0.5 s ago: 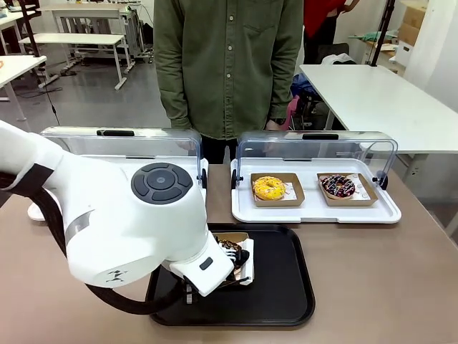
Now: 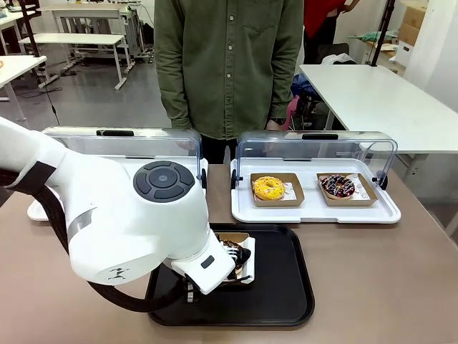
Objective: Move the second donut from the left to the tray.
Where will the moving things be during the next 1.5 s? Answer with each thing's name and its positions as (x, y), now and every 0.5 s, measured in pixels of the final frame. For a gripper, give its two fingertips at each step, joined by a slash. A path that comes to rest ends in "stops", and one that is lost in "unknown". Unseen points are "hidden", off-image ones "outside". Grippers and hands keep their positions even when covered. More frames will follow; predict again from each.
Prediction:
robot's left gripper: (198, 302)/(202, 267) (198, 289)/(200, 259) (196, 285)/(198, 243) (195, 286)/(198, 244)

